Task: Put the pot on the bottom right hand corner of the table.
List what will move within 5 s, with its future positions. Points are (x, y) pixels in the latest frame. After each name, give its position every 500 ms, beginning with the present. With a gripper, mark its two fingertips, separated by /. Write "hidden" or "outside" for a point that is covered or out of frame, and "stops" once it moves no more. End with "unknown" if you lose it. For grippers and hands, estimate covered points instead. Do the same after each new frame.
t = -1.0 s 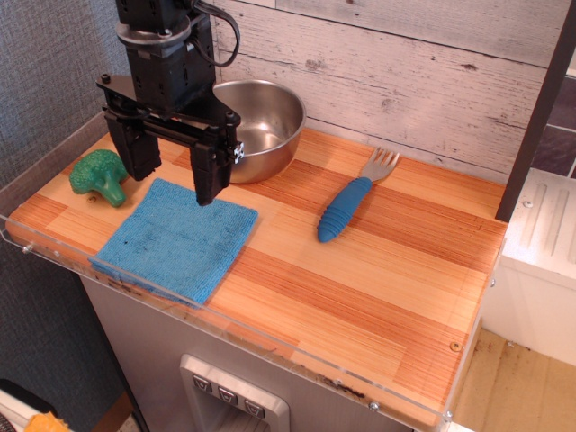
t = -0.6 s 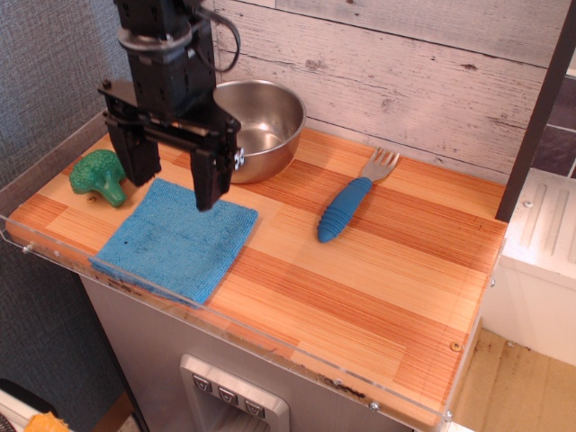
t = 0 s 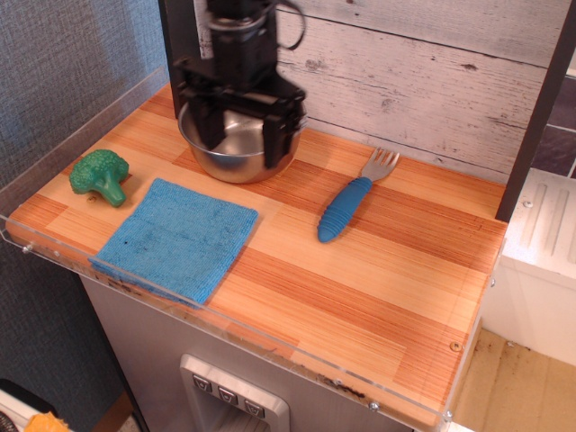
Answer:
silver metal pot: (242, 131) (241, 132) (233, 134) (226, 136) (228, 147) (244, 171) (261, 196) (304, 228) (365, 266) (379, 286) (384, 292)
black robot gripper: (212, 147)/(273, 166) (253, 134)/(305, 153) (257, 141)/(295, 156) (262, 147)/(284, 158) (271, 159)/(285, 169) (287, 182)/(301, 192) (302, 205)/(317, 216) (348, 243)/(363, 254) (414, 292)/(429, 303) (410, 290)/(439, 308) (356, 205)/(437, 245)

